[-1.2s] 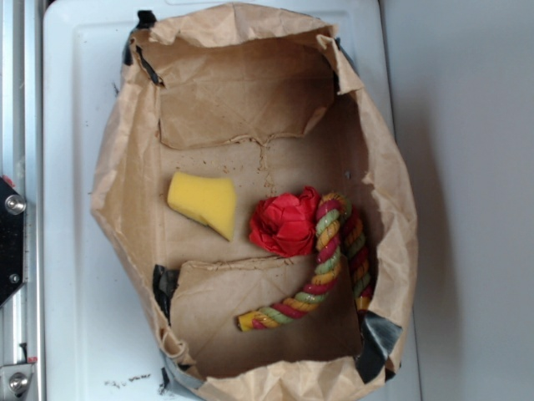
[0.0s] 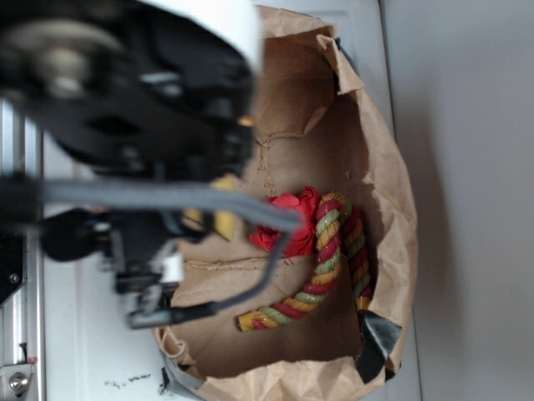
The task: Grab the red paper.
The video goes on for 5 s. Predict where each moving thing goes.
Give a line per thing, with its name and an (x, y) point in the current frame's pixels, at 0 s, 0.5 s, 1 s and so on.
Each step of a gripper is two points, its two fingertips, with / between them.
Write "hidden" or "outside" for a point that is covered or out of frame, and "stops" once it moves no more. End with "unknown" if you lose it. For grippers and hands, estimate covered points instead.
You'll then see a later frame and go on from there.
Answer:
black robot gripper: (171, 267)/(171, 155) (231, 263)/(234, 155) (267, 276)/(271, 175) (273, 276)/(276, 181) (277, 276)/(279, 184) (279, 273)/(281, 184) (286, 261)/(288, 185) (287, 249)/(289, 195) (276, 241)/(278, 208) (244, 237)/(246, 204) (229, 231)/(231, 177)

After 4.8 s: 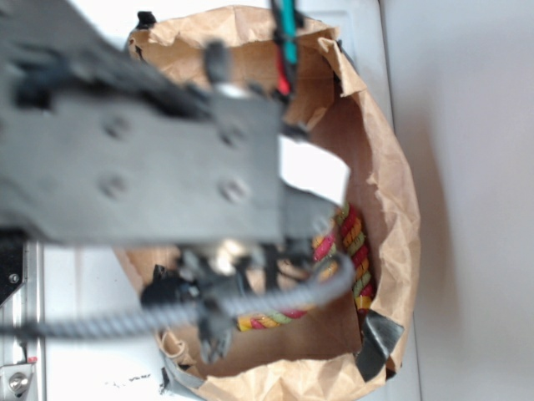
black robot gripper: (221, 230)/(223, 196) (242, 233)/(244, 148) (261, 244)/(264, 146) (279, 263)/(282, 173) (297, 263)/(301, 184) (295, 263)/(301, 188) (277, 261)/(286, 185) (282, 256)/(290, 191) (284, 240)/(289, 207) (252, 250)/(257, 216) (228, 238)/(233, 200)

